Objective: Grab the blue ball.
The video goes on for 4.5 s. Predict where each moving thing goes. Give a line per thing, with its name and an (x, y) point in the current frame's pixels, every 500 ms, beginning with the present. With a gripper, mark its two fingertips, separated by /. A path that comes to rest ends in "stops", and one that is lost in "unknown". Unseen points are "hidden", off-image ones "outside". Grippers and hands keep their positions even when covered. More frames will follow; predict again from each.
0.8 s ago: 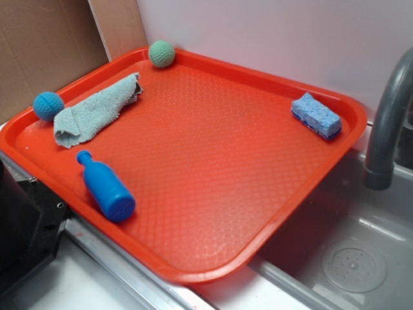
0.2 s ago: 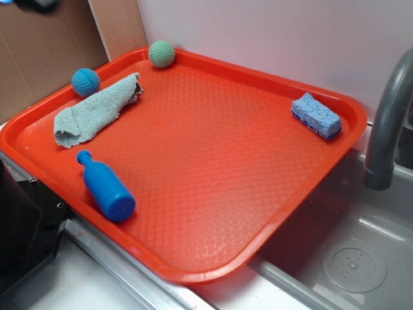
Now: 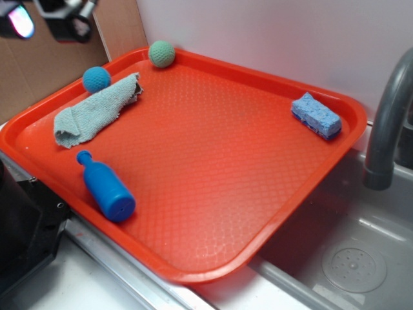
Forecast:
blue ball: (96, 80) (109, 70) (130, 58) (137, 54) (137, 54) (139, 53) (139, 53) (137, 48) (120, 26) (103, 5)
green ball: (162, 54) (162, 54) (162, 54) (162, 54) (162, 54) (162, 54) (162, 54) (164, 55) (173, 57) (183, 60)
robot's right gripper: (32, 37)/(79, 39) (53, 61)/(102, 52) (76, 67)/(123, 57) (104, 72)/(143, 58) (105, 59)/(141, 43) (106, 50)/(139, 29) (106, 50)/(140, 29) (118, 61)/(149, 44) (127, 51)/(142, 43) outside

